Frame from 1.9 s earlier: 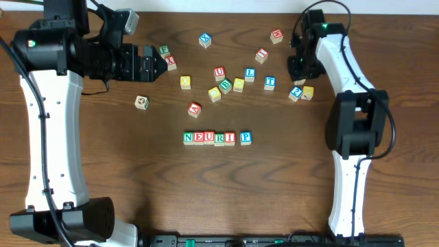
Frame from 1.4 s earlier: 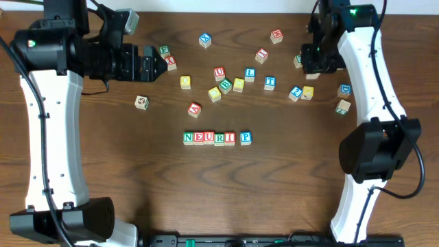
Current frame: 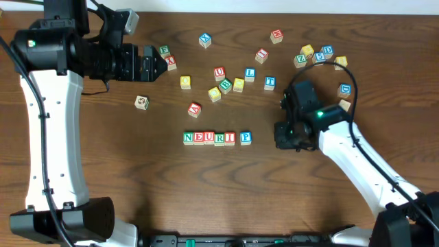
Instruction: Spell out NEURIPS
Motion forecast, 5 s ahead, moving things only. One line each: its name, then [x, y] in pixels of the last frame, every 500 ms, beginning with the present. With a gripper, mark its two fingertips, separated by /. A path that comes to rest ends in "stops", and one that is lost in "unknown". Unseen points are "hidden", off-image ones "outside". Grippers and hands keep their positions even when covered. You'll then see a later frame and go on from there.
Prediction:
right gripper: [280, 141]/[293, 141] [271, 143]/[284, 143] [263, 144]/[275, 144] [261, 144]/[273, 143] [260, 142]/[272, 141] [259, 141]/[271, 139] [257, 136]/[272, 134] [259, 129]/[275, 129] [269, 133]/[277, 133] [270, 137]/[275, 137] [268, 140]/[272, 140]

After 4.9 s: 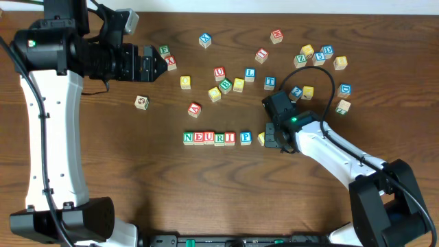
yellow S block: [264, 139] hidden hidden hidden hidden hidden hidden [249, 139] hidden hidden hidden
right gripper: [270, 139]/[274, 139] [261, 141]/[265, 141] [261, 141]/[265, 141] [261, 141]/[264, 141] [259, 141]/[263, 141] [257, 140]/[260, 140] [256, 142]/[259, 142] [255, 144]/[259, 144] [253, 147]/[256, 147] [248, 150]/[252, 150] [247, 150]/[250, 150]

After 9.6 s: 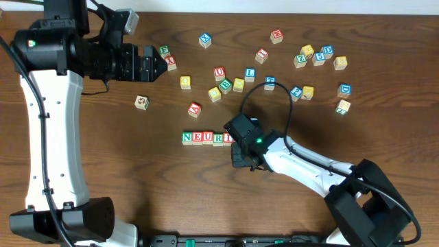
right gripper: [240, 154]/[244, 154] [230, 153]/[233, 153] [224, 152]/[227, 152] [222, 150]/[226, 150] [222, 149]/[225, 149] [222, 149]/[225, 149] [222, 149]/[225, 149] [222, 148]/[225, 148] [222, 148]/[225, 148] [219, 156]/[222, 156] [220, 159]/[223, 159]

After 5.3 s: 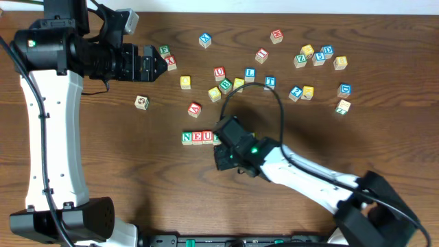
right gripper: [224, 157]/[227, 157] [244, 140]/[247, 140] [242, 134]/[246, 134] [243, 133]/[246, 133] [242, 130]/[245, 130] [243, 128]/[246, 128] [243, 127]/[246, 127] [242, 127]/[245, 127] [241, 129]/[244, 129] stops

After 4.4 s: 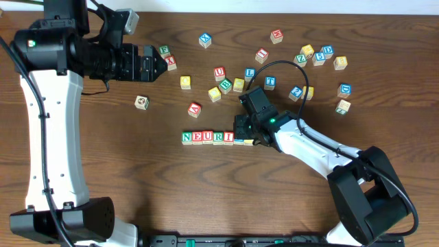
right gripper: [240, 130]/[244, 130] [240, 131]/[244, 131] [240, 132]/[243, 132] [241, 130]/[245, 130] [246, 127]/[250, 127] [249, 126]/[253, 126] [248, 132]/[251, 132] [233, 144]/[237, 144] [234, 150]/[237, 150] stops

